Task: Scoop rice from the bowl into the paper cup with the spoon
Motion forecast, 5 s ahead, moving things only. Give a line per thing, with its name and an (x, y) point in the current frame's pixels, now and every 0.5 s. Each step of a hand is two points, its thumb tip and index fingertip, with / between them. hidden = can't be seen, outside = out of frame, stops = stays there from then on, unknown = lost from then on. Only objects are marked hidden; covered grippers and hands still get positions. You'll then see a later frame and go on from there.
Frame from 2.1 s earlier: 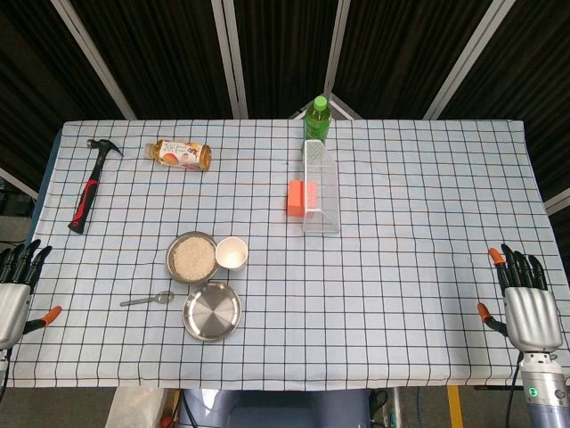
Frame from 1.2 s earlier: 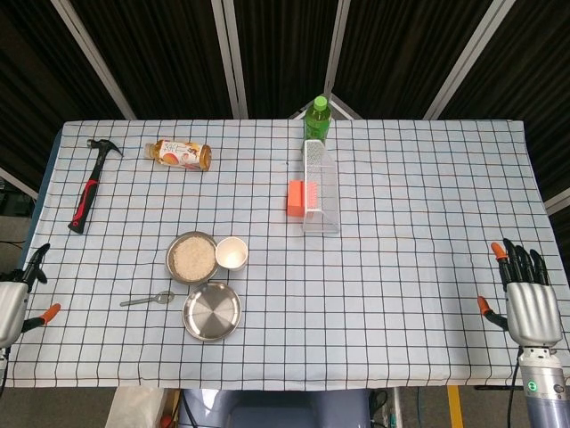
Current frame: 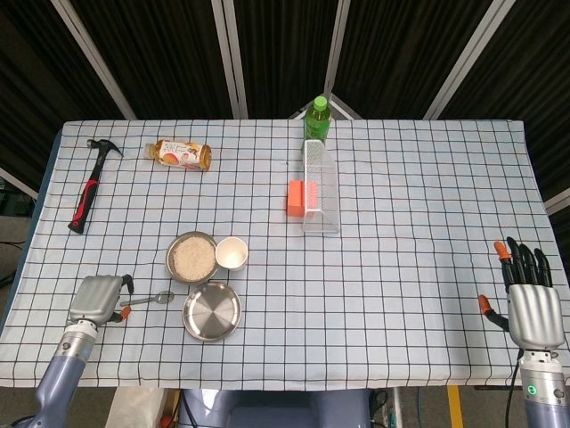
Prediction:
metal spoon: (149, 300) (149, 300) (149, 300) (149, 300) (148, 301) (145, 297) (132, 262) (135, 235) (153, 238) (166, 244) (177, 246)
left robot hand: (128, 309)/(131, 292) (135, 307)/(137, 295) (136, 308)/(137, 298) (133, 305)/(134, 298) (133, 305)/(134, 299) (130, 298)/(131, 293) (114, 263)/(116, 256) (119, 232)/(123, 223) (142, 233)/(148, 224) (158, 238)/(165, 230) (170, 240)/(177, 233)
right robot hand: (482, 297)/(498, 243) (482, 296)/(499, 242) (483, 294)/(500, 242) (483, 294)/(501, 241) (483, 293)/(501, 241) (484, 293)/(502, 240) (484, 293)/(502, 239) (486, 292)/(505, 240) (487, 292)/(509, 240) stops

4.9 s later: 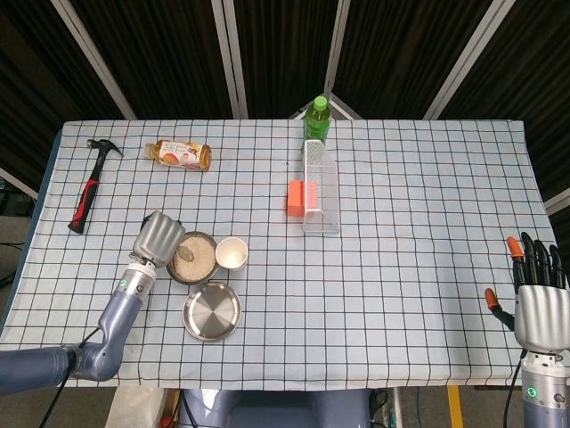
metal spoon: (176, 245) (179, 248) (177, 250) (178, 254) (177, 257) (175, 257) (177, 257) (180, 255) (181, 253) (182, 251) (172, 246)
left robot hand: (169, 239)/(176, 232) (172, 243)/(180, 235) (171, 245)/(178, 237) (172, 250)/(181, 242) (171, 252)/(181, 244) (167, 252)/(176, 244) (167, 253)/(176, 244) (170, 252)/(179, 242) (168, 249)/(177, 240) (168, 248)/(176, 238) (156, 242)/(162, 232)

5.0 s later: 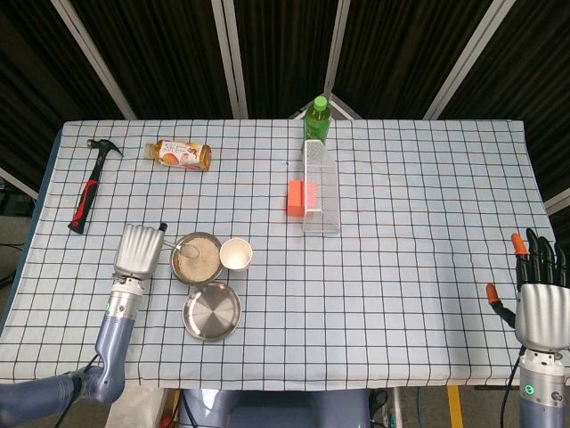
metal spoon: (171, 245) (178, 237) (202, 237) (217, 238) (225, 239) (223, 242) (226, 245) (226, 248) (222, 243) (215, 250) (198, 283)
left robot hand: (155, 242)/(161, 232) (162, 232)/(167, 223) (188, 231)/(194, 222) (206, 232)/(213, 223) (218, 232)/(228, 224) (218, 236)/(228, 227) (224, 241)/(235, 232) (226, 244)/(238, 236) (220, 238)/(231, 230) (207, 243)/(216, 235) (187, 277)/(194, 268)
right robot hand: (490, 285)/(515, 235) (490, 285)/(515, 235) (491, 285)/(517, 235) (493, 283)/(519, 233) (495, 282)/(521, 233) stops

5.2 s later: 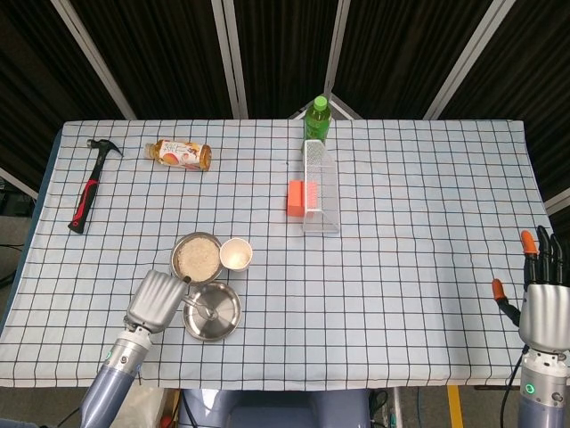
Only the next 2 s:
metal spoon: (189, 301) (192, 310) (203, 311) (208, 310) (211, 310)
left robot hand: (177, 295)/(184, 287) (180, 304)/(187, 296) (191, 307)/(199, 297) (192, 306)/(204, 291) (142, 303)/(146, 245)

